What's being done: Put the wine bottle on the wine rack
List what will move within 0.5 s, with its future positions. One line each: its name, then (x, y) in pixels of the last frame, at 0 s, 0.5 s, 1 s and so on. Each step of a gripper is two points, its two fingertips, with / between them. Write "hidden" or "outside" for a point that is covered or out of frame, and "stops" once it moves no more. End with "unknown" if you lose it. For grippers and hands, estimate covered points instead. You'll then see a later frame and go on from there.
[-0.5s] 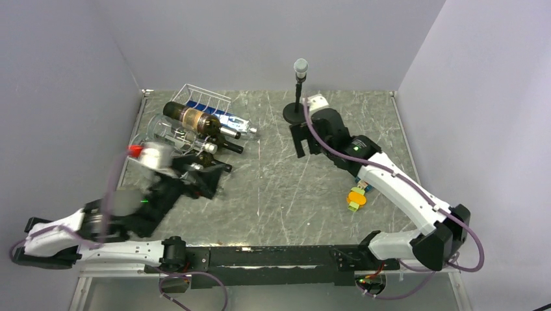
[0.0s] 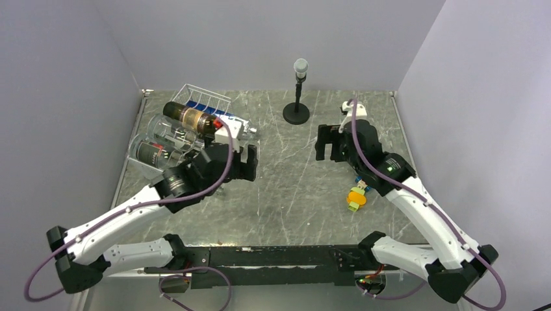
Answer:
robot's left gripper: (229, 154)/(256, 161) (218, 153)/(244, 161)
robot's right gripper: (317, 145)/(345, 143) (338, 142)/(367, 143)

